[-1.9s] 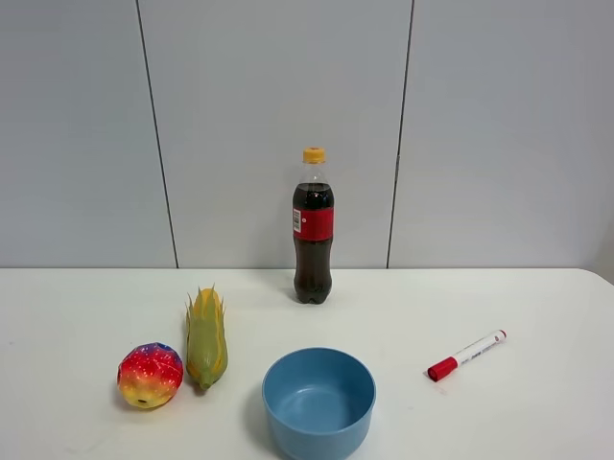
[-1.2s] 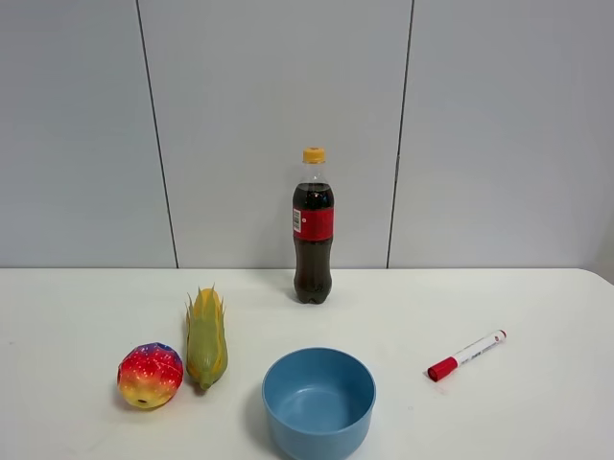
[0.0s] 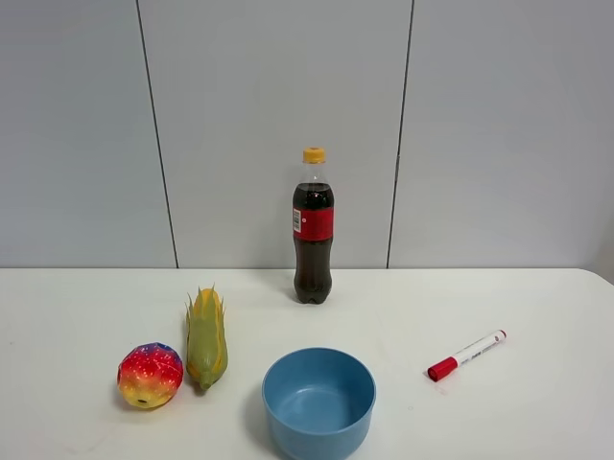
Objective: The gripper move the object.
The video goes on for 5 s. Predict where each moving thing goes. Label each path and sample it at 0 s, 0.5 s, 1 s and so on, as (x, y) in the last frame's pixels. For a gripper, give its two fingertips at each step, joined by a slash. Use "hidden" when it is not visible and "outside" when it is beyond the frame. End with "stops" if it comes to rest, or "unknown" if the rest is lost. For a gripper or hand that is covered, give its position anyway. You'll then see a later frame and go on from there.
black two-finger gripper: outside outside outside outside (119, 201)/(234, 190) (113, 222)/(224, 222) (156, 265)/(249, 266) (174, 291)/(257, 294) (172, 304)/(251, 310) (170, 318)/(246, 326) (180, 331)/(249, 335)

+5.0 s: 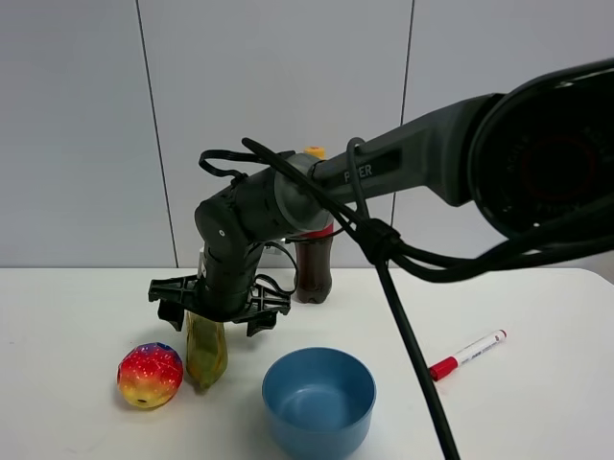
corn cob with green husk: (206, 339) (213, 339) (208, 317) (158, 155) (319, 3) (465, 18) (454, 170) (416, 260) (414, 276) (414, 289) (413, 300)
black two-finger gripper: (178, 331)/(249, 335) (193, 331)/(240, 334) (187, 309)/(224, 309) (130, 145)/(178, 145) outside (436, 14)/(495, 0) (429, 168)/(470, 163) (396, 258)/(429, 255) (391, 272)/(430, 270) (388, 283)/(432, 282) (398, 266)/(452, 264)

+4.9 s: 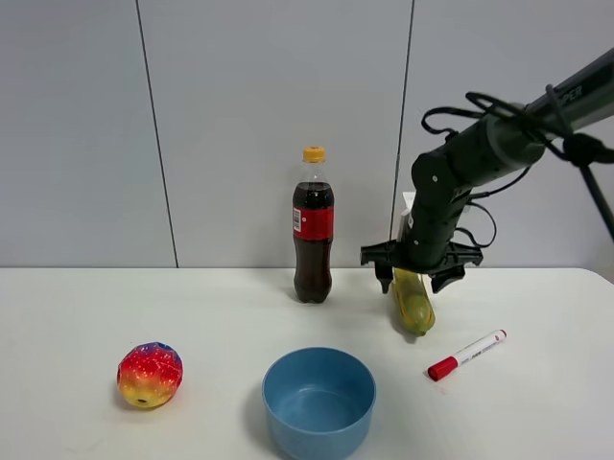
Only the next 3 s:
black two-finger gripper: (385, 292)/(435, 292) (466, 125)/(542, 117) outside outside outside outside outside

